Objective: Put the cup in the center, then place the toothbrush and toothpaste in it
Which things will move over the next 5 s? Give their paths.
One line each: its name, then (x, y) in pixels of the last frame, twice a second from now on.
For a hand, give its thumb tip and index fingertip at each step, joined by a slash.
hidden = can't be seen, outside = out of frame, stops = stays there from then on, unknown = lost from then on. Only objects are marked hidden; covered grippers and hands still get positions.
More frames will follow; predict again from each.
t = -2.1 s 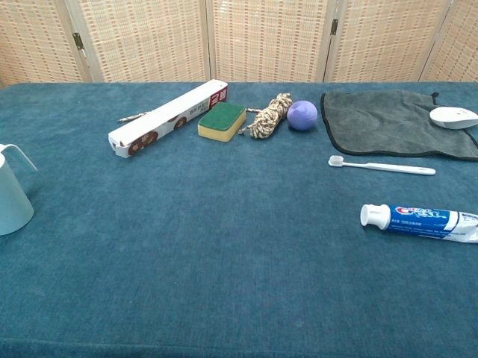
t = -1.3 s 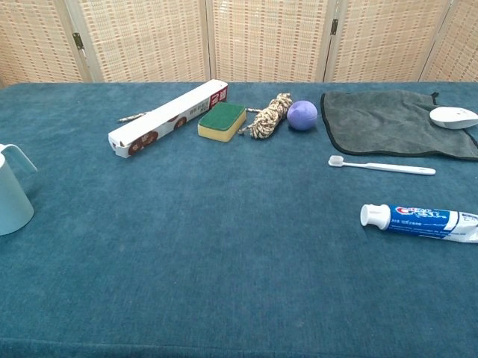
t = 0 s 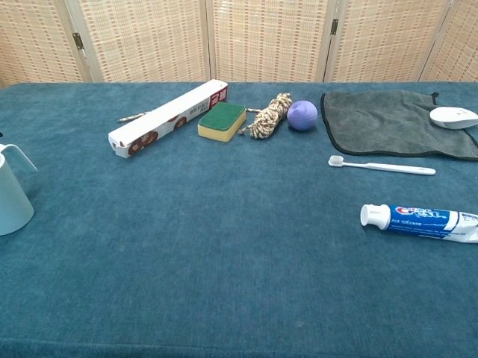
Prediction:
light blue plastic cup: (4, 190) (4, 190) (5, 189) (13, 173) (104, 145) (200, 162) (239, 171) (246, 172) stops
left robot hand: (0, 186)/(1, 135) (0, 195)/(18, 129) (1, 208)/(16, 165) (10, 193)/(31, 149) (102, 165)/(129, 119) (197, 182)/(228, 139) (239, 190)/(266, 148) (250, 189)/(280, 138) (233, 168)/(270, 91) (125, 112)/(144, 29) (10, 120)/(25, 41)

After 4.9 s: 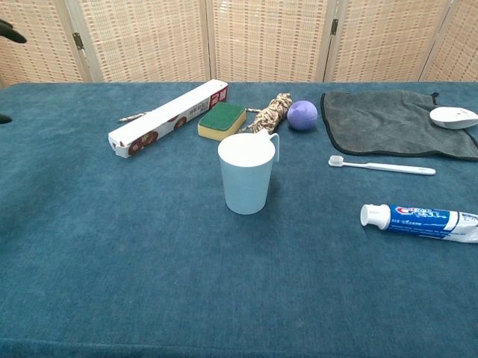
white toothbrush: (382, 166) (382, 166) (382, 166) (382, 166) (382, 166) (382, 166) (374, 152) (327, 100) (253, 79) (221, 96) (220, 117)
right robot hand: outside (441, 128)/(420, 106) (386, 143)/(383, 132) (369, 164)/(372, 154) (372, 171)/(377, 161) (370, 169)/(376, 161) (361, 150)/(369, 144) (316, 97)/(327, 92) (243, 76)/(255, 72) (210, 93)/(222, 91) (208, 113)/(220, 110)

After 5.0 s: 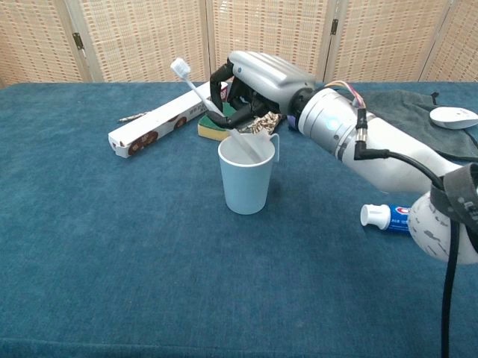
white toothbrush: (220, 117) (229, 148) stops
blue and white toothpaste tube: (424, 223) (424, 223) (424, 223) (424, 223) (424, 223) (412, 213) (326, 161) (329, 159) (356, 182) (365, 195) (365, 195)
right robot hand: (208, 113)/(220, 110) (219, 110)/(204, 55) (349, 128)/(329, 84) (395, 205)/(369, 166) (401, 231)/(383, 202) (374, 210)/(368, 186) (326, 140)/(326, 103) (346, 139)/(344, 104) (410, 162)/(394, 104) (437, 175)/(411, 111) (368, 199)/(344, 165)

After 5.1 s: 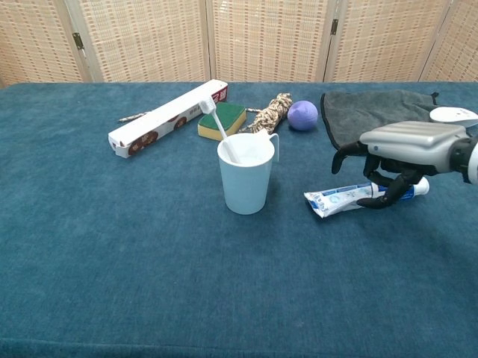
blue and white toothpaste tube: (365, 195) (367, 196) (374, 198) (370, 158) (337, 93) (278, 61) (244, 92) (248, 125) (250, 140) (256, 139) (256, 139)
right robot hand: (358, 202)/(335, 172) (346, 209)/(330, 185) (341, 205)/(333, 186) (354, 147)/(353, 119) (351, 63)/(358, 34) (290, 17)/(296, 5) (245, 62)/(250, 23) (248, 102)/(249, 68) (254, 116)/(248, 74) (306, 89)/(288, 39) (385, 60)/(364, 39)

